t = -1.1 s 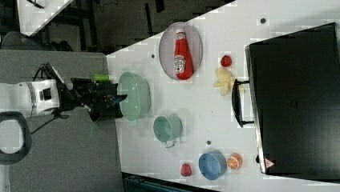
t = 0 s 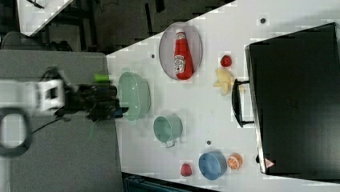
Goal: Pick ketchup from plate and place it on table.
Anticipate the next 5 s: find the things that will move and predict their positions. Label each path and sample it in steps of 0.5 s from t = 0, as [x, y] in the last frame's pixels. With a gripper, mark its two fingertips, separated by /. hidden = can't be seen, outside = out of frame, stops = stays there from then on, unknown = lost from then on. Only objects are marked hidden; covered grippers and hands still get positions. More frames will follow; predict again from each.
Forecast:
red ketchup bottle: [183, 56] [183, 56] [183, 56] [183, 56] [182, 56] [178, 53] [174, 50] [151, 47] [159, 69] [169, 91] [189, 101]
black robot gripper: [128, 109]/[117, 94] [161, 90]/[147, 81] [172, 80]/[159, 74] [183, 71]/[171, 66] [192, 63]/[180, 60] [189, 61]/[178, 59] [187, 59]/[176, 57] [165, 58]/[153, 56] [172, 82]/[161, 79] [181, 106]/[169, 102] [197, 115]/[185, 111]

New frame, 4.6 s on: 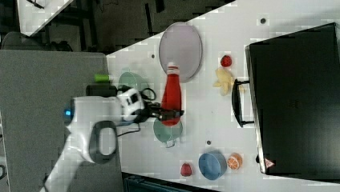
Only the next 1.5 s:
red ketchup bottle: [172, 97] [196, 103] [207, 106] [207, 107]
black robot gripper: [184, 112]/[172, 109] [202, 116]/[190, 112] [191, 112]/[178, 106] [157, 103]/[142, 92]

